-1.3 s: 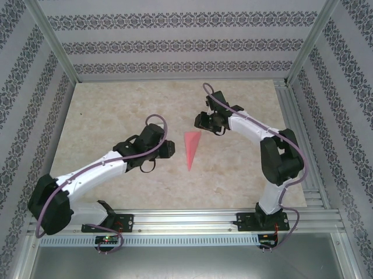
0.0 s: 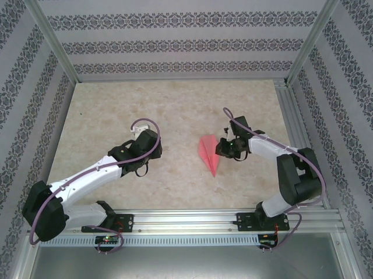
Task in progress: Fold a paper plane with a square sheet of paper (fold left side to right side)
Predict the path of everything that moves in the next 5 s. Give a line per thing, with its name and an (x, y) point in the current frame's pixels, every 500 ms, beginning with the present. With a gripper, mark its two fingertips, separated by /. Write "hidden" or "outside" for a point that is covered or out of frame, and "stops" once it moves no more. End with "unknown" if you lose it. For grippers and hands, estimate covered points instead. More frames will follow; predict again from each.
pink folded paper: (210, 153) (211, 153) (212, 153) (212, 153) (212, 153) (209, 146) (200, 135) (192, 136) stops
robot's left gripper: (147, 148)/(157, 146) (148, 148)/(158, 146) (142, 149)/(163, 144) (142, 149)/(163, 145) (142, 149)/(163, 145) (142, 149)/(163, 145) (139, 144)/(161, 141) (137, 145)/(159, 143) stops
robot's right gripper: (216, 153)/(218, 153) (216, 149)/(224, 150) (210, 161)/(220, 161) (209, 162)/(218, 163) (212, 162)/(217, 162) (211, 163)/(213, 162) (200, 142)/(201, 142) (191, 144)/(192, 144) (191, 146)/(192, 146) (190, 146)/(195, 146) (191, 137)/(199, 136)

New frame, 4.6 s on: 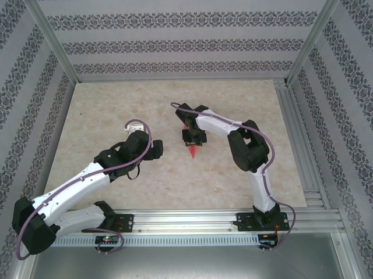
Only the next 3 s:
robot's left gripper: (135, 146)/(157, 144) (134, 143)/(157, 142) (100, 135)/(121, 125) (89, 139)/(110, 131) (101, 131)/(122, 128) (110, 127)/(130, 127) (113, 126)/(133, 127)
robot's right gripper: (190, 146)/(195, 146) (191, 136)/(199, 136) (232, 127)/(251, 129) (258, 137)/(279, 144) (254, 124)/(274, 130) (248, 122)/(268, 125) (248, 122)/(268, 124)

